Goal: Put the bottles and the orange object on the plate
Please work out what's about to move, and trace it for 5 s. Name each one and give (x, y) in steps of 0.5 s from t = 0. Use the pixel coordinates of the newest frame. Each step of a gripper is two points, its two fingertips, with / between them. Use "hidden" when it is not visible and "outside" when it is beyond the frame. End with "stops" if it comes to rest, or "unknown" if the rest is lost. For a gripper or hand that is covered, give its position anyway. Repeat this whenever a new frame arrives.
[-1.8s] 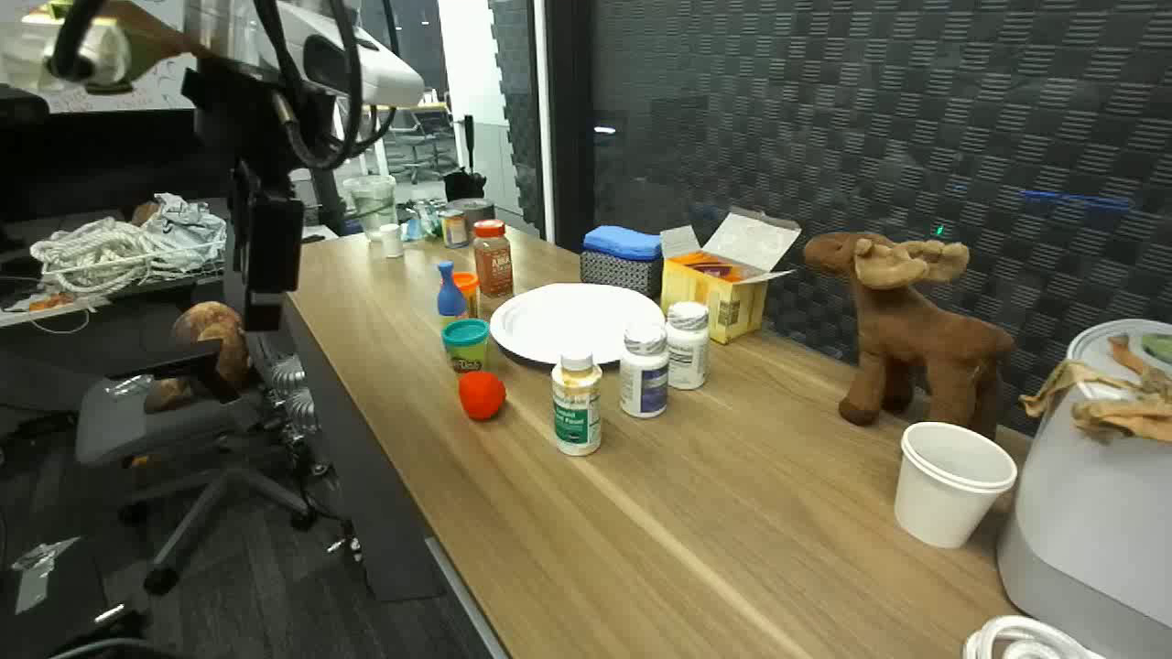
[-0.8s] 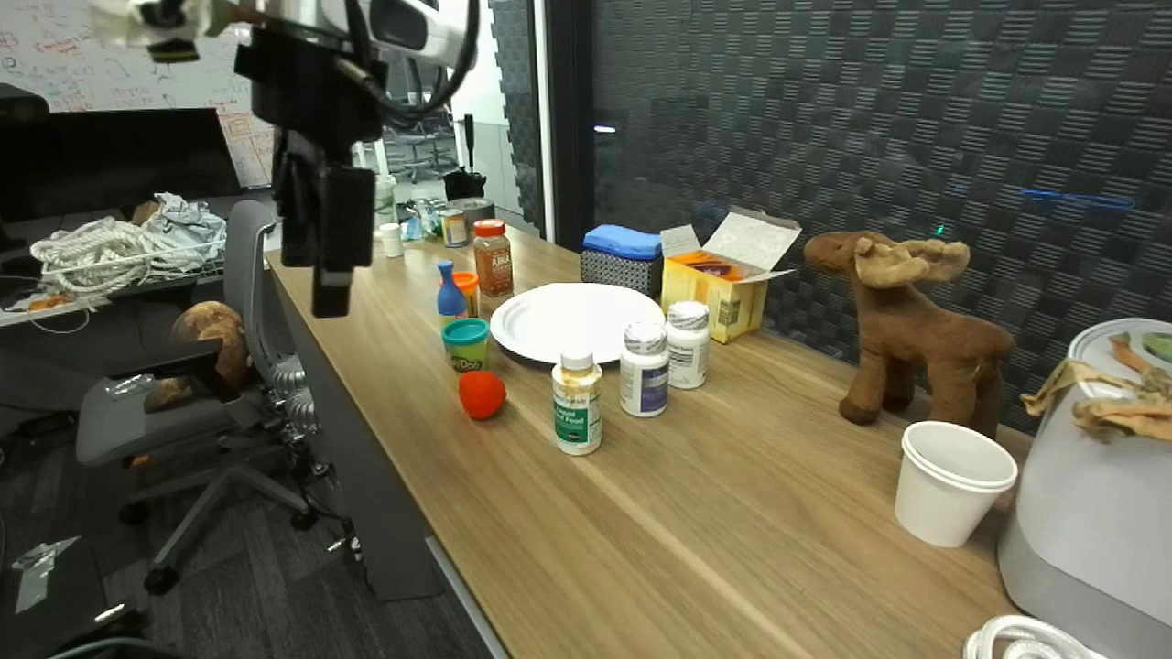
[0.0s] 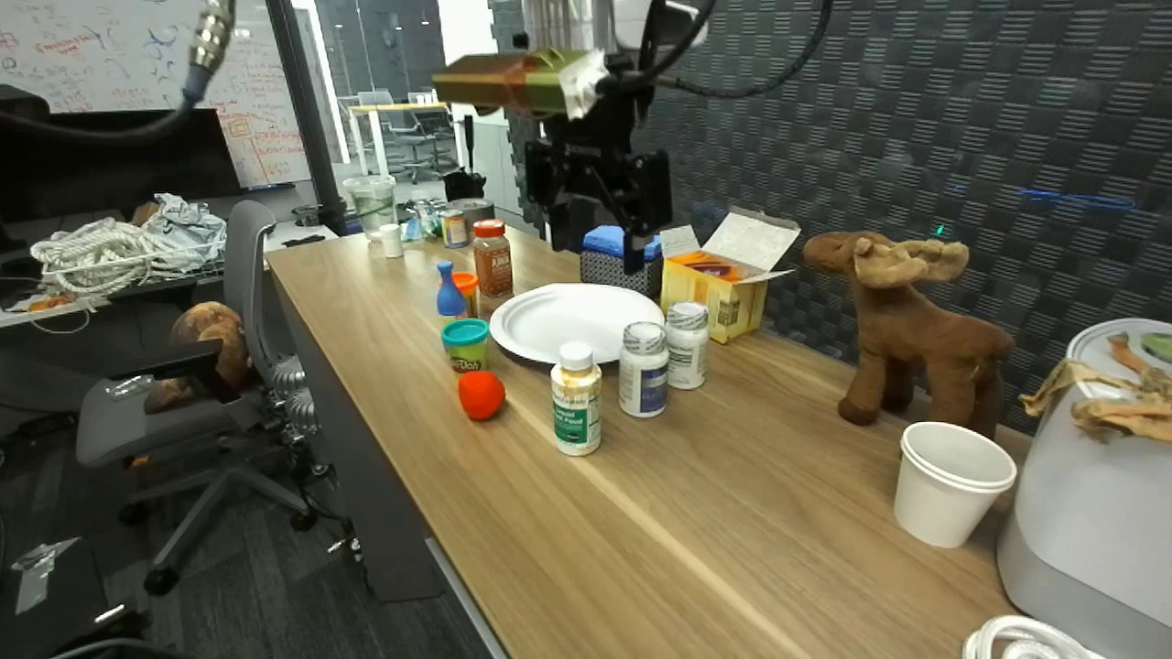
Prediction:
white pill bottle with pale label: (687, 346) (685, 346) (684, 346) (681, 338) (669, 299) (618, 278) (598, 289) (607, 288) stops
gripper: (634, 273)/(566, 253) (705, 315)/(636, 291) (729, 317)/(670, 297) (703, 324)/(670, 311) (703, 288)/(671, 278) (638, 251)/(610, 243) (613, 270)/(586, 263) (633, 259)/(605, 253) (634, 269)/(606, 264) (648, 263)/(591, 253) (678, 220)/(610, 212)

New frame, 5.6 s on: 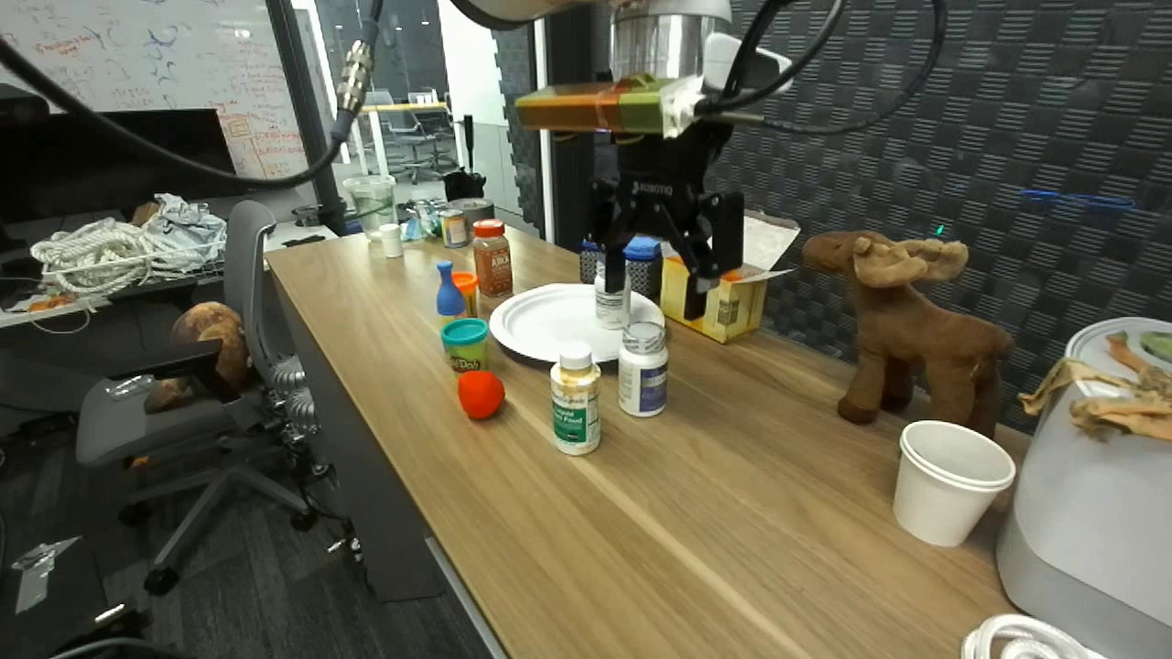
white pill bottle with purple label: (643, 372) (643, 372) (649, 370) (641, 355) (624, 331) (610, 311) stops
gripper: (693, 320)/(618, 296) (685, 375)/(611, 344) (671, 368)/(630, 351) (669, 324)/(631, 314) (630, 266)/(595, 261) (628, 304)/(594, 299) (633, 299)/(599, 295) (640, 291)/(585, 284) (623, 267)/(557, 249) (601, 261)/(544, 232) (625, 299)/(576, 268)

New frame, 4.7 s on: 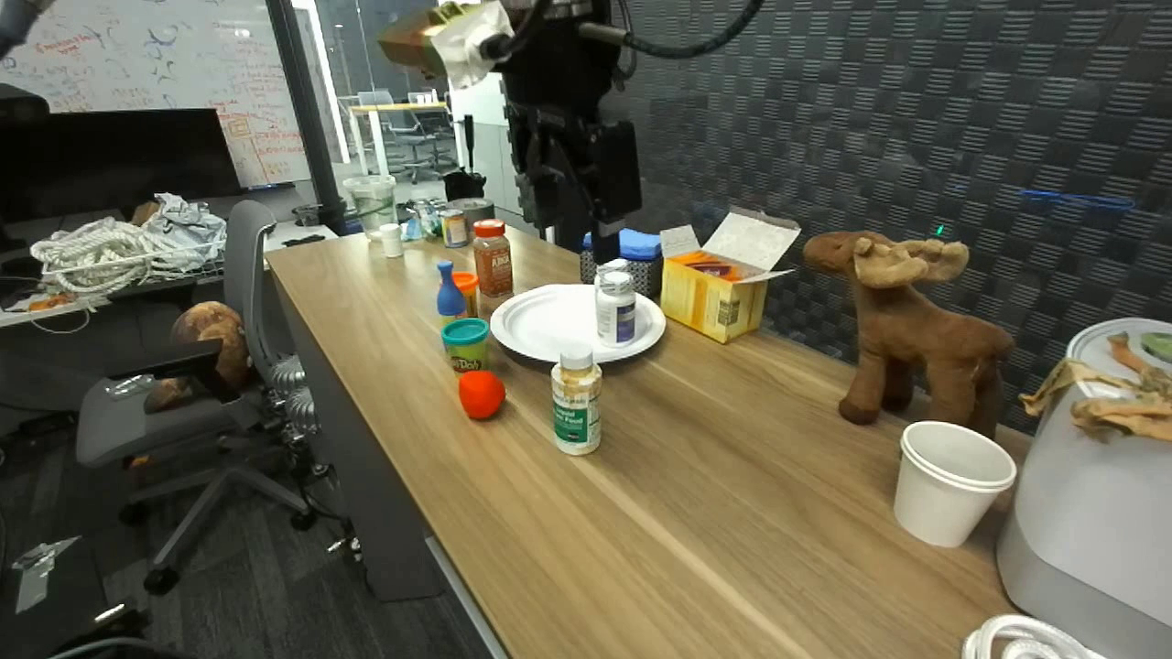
bottle with green label: (577, 401) (577, 401) (577, 401) (577, 401) (573, 403) (576, 356) (592, 296) (601, 303) (594, 304) (591, 315) (593, 315)
gripper: (607, 261)/(554, 229) (628, 325)/(578, 294) (616, 376)/(572, 337) (605, 377)/(574, 339) (581, 379)/(571, 363) (583, 326)/(572, 314) (600, 260)/(586, 253) (614, 279)/(598, 272) (603, 279)/(587, 272) (605, 297)/(588, 291) (611, 294)/(570, 283)

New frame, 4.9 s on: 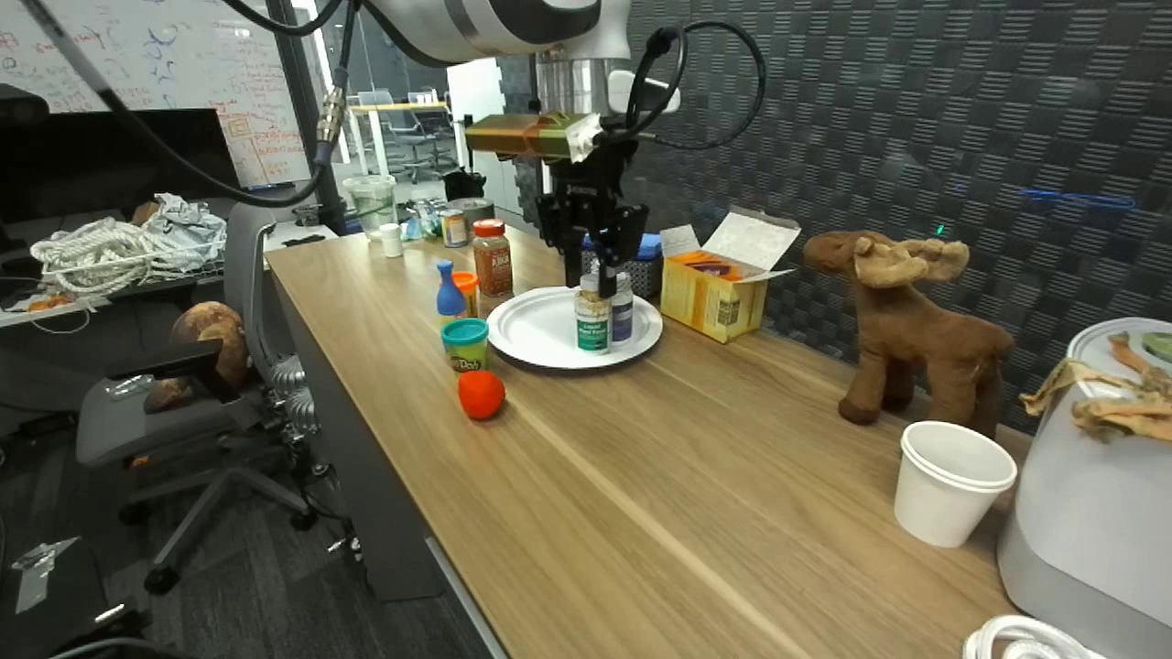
yellow tub with orange lid: (461, 297) (461, 297) (461, 297) (461, 297) (461, 297) (461, 297) (461, 297) (461, 297) (484, 276) (521, 276) (545, 292)
gripper: (608, 297)/(577, 288) (615, 275)/(557, 264) (570, 224)/(517, 221) (507, 243)/(456, 236) (469, 271)/(415, 255) (469, 285)/(413, 268) (482, 289)/(424, 276) (482, 292)/(443, 288) (497, 276)/(465, 272) (540, 270)/(507, 266) (564, 291)/(532, 286)

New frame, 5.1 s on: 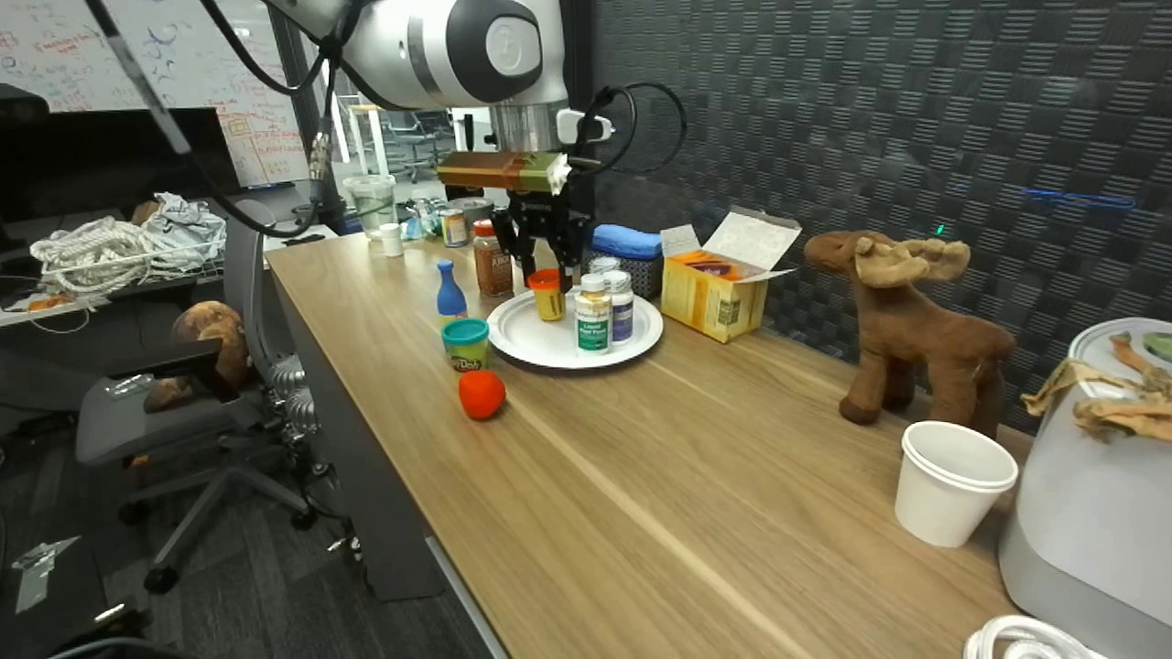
gripper: (566, 291)/(534, 287) (575, 289)/(544, 284) (583, 285)/(537, 278) (579, 234)/(526, 226) (555, 211)/(509, 200) (515, 250)/(473, 232) (483, 281)/(430, 259) (463, 326)/(402, 303) (471, 347)/(408, 330) (500, 341)/(435, 329) (500, 345)/(453, 336)

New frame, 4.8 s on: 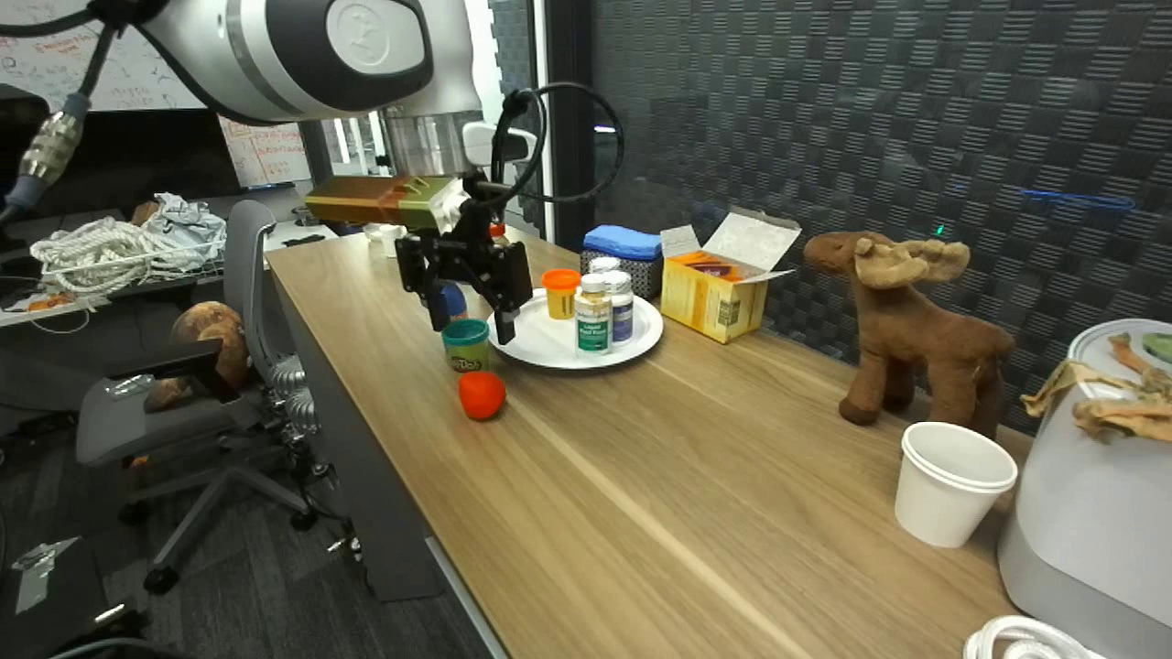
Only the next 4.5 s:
Play-Doh tub with teal lid: (467, 346) (477, 347) (489, 329) (507, 324) (526, 318) (540, 315) (538, 324) stops
gripper: (505, 340)/(444, 329) (497, 344)/(460, 337) (510, 324)/(473, 318) (523, 312)/(486, 305) (545, 306)/(510, 298) (562, 312)/(528, 303) (558, 321)/(520, 311) (564, 295)/(502, 282) (534, 232)/(473, 221) (534, 219)/(481, 208)

